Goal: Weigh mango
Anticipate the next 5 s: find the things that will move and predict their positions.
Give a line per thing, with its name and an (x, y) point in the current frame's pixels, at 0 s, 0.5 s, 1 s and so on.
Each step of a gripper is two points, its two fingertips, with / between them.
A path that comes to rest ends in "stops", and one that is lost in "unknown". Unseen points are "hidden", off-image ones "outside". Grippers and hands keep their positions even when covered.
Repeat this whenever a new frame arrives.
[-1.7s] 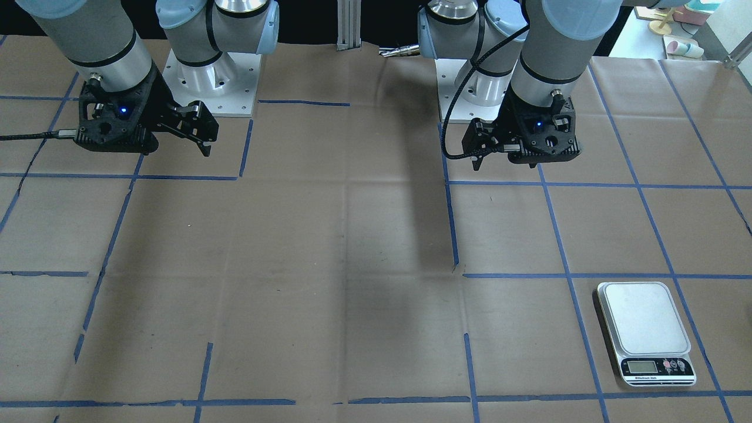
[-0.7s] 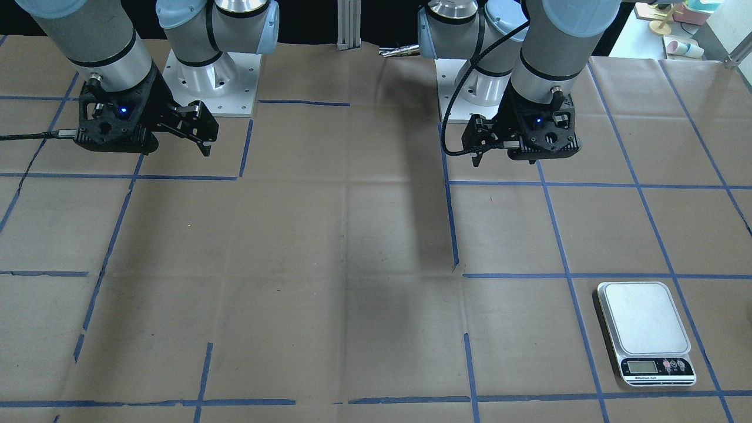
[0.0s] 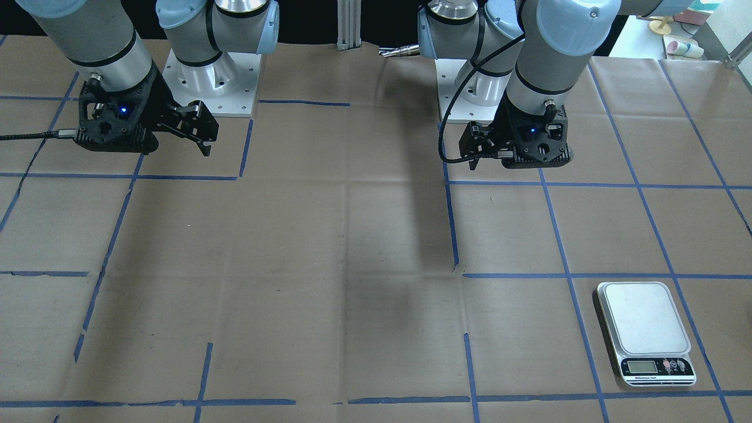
robot's left gripper: (523, 166)/(474, 167) (557, 174)/(509, 180) (626, 193)/(585, 208) (711, 247)/(670, 259) outside/(738, 312) outside outside outside outside/(749, 340) outside/(748, 334) outside

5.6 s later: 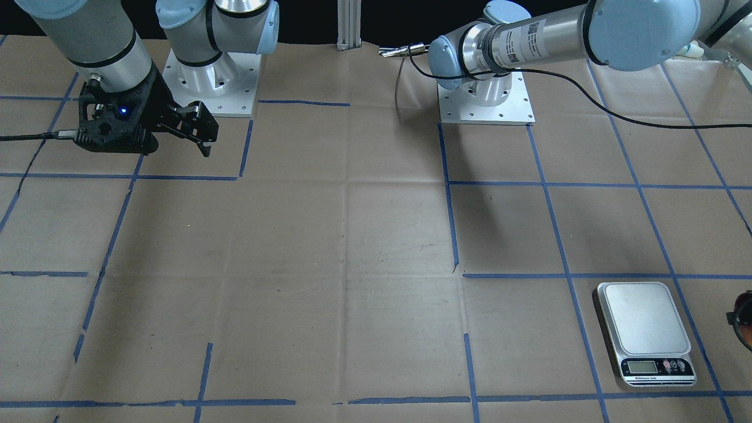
red-yellow mango: (751, 327) (706, 329) (684, 329) (673, 323) (664, 319) stops
robot's left gripper: (743, 320)/(714, 317) (697, 324)/(668, 320) (676, 321)/(648, 317) (665, 315)/(638, 312) (663, 316)/(636, 312) (664, 312)/(629, 308) (689, 304)/(645, 300) (686, 270)/(636, 266) (600, 238)/(547, 237) (532, 221)/(479, 216) (524, 220)/(471, 214)

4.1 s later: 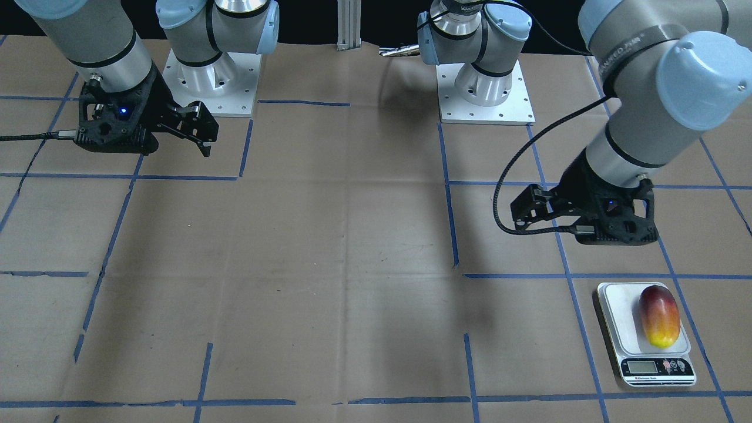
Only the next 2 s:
robot's left gripper: (573, 232)/(520, 230) (527, 220)/(474, 214) (524, 219)/(471, 213) stops

